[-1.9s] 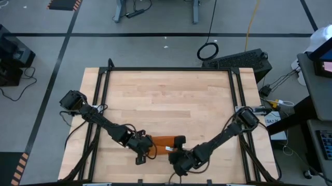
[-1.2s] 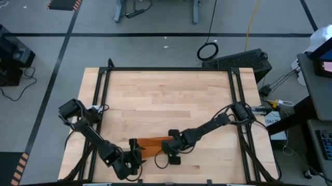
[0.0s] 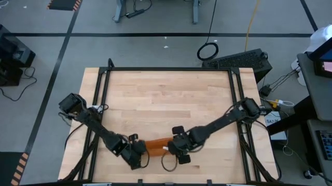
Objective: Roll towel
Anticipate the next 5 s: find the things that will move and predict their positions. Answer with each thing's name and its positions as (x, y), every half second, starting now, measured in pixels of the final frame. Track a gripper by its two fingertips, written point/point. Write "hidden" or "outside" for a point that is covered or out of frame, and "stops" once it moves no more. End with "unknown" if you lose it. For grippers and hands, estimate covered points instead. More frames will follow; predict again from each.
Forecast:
robot's left gripper: (143, 153)/(143, 154) (147, 152)/(147, 153) (148, 153)/(148, 154) (149, 155)/(149, 158) (146, 151)/(146, 159) (146, 151)/(146, 159) (147, 148)/(147, 149) (148, 151)/(148, 151) (149, 147)/(149, 147) (151, 142)/(151, 142) (149, 144)/(149, 148)
robot's right gripper: (176, 150)/(175, 145) (171, 156)/(170, 147) (171, 152)/(170, 146) (174, 161)/(174, 160) (172, 154)/(172, 153) (171, 152)/(171, 152) (171, 154)/(171, 153) (176, 155)/(175, 149) (172, 154)/(172, 148) (172, 152)/(173, 144) (173, 154)/(173, 153)

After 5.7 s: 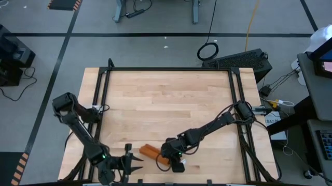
robot's left gripper: (144, 161)/(143, 167) (150, 151)/(150, 160) (151, 157)/(151, 158) (153, 157)/(153, 158) (153, 158)/(153, 159) (152, 159)/(152, 160) (152, 158)/(152, 160) (146, 148)/(145, 158) (153, 151)/(152, 164) (151, 151)/(152, 165) (151, 149)/(153, 158)
robot's right gripper: (168, 163)/(168, 163) (168, 162)/(168, 162) (174, 160)/(174, 159) (181, 156)/(180, 151) (175, 160)/(175, 154) (168, 163)/(168, 162) (169, 158)/(169, 158) stops

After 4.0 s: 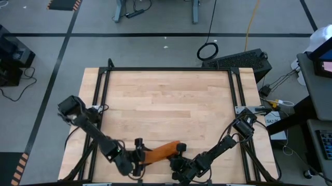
orange towel: (160, 153) (160, 152) (161, 152) (162, 153) (163, 153) (163, 151) (163, 146) (162, 142) stops
robot's left gripper: (153, 151)/(152, 164) (151, 151)/(152, 165) (151, 149)/(153, 158) (152, 152)/(153, 155) (152, 151)/(153, 154) (153, 151)/(154, 154) (153, 148)/(153, 151) (153, 138)/(153, 141) (153, 139)/(153, 142) (152, 142)/(152, 145) (152, 142)/(152, 144)
robot's right gripper: (169, 156)/(169, 156) (169, 156)/(169, 156) (169, 158)/(169, 158) (171, 159)/(171, 149) (170, 159)/(171, 148) (171, 155)/(172, 148) (174, 146)/(174, 145) (173, 139)/(173, 138) (175, 140)/(175, 139) (174, 140)/(173, 139) (174, 145)/(174, 143)

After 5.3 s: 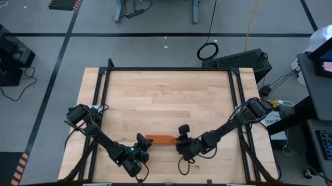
orange towel: (163, 139) (165, 139) (166, 141) (167, 143) (167, 144) (167, 142) (166, 140) (165, 137) (165, 135) stops
robot's left gripper: (153, 140)/(153, 143) (154, 138)/(154, 142) (152, 144)/(152, 151) (152, 142)/(153, 151) (151, 142)/(152, 151) (150, 141)/(151, 150) (150, 137)/(151, 145) (150, 134)/(151, 136) (152, 132)/(152, 132) (150, 134)/(150, 134) (150, 137)/(149, 140)
robot's right gripper: (176, 142)/(175, 139) (179, 141)/(178, 139) (179, 146)/(178, 141) (182, 148)/(181, 138) (182, 154)/(183, 142) (184, 151)/(185, 138) (180, 149)/(181, 135) (181, 133)/(181, 131) (180, 124)/(180, 124) (181, 130)/(181, 130) (182, 137)/(182, 135)

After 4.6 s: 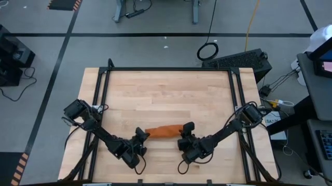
orange towel: (165, 131) (166, 135) (166, 138) stops
robot's left gripper: (150, 134)/(150, 135) (150, 137)/(148, 142) (149, 140)/(147, 147) (146, 139)/(147, 148) (154, 136)/(154, 138) (151, 125)/(151, 125) (149, 116)/(149, 117) (143, 112)/(143, 113) (140, 109)/(140, 109) (136, 110)/(136, 110) (132, 110)/(132, 110)
robot's right gripper: (181, 132)/(181, 132) (182, 138)/(181, 136) (183, 143)/(182, 135) (187, 151)/(186, 142) (193, 136)/(193, 133) (197, 123)/(197, 123) (196, 116)/(196, 116) (198, 111)/(198, 111) (200, 108)/(200, 108) (204, 112)/(204, 112) (207, 111)/(207, 111)

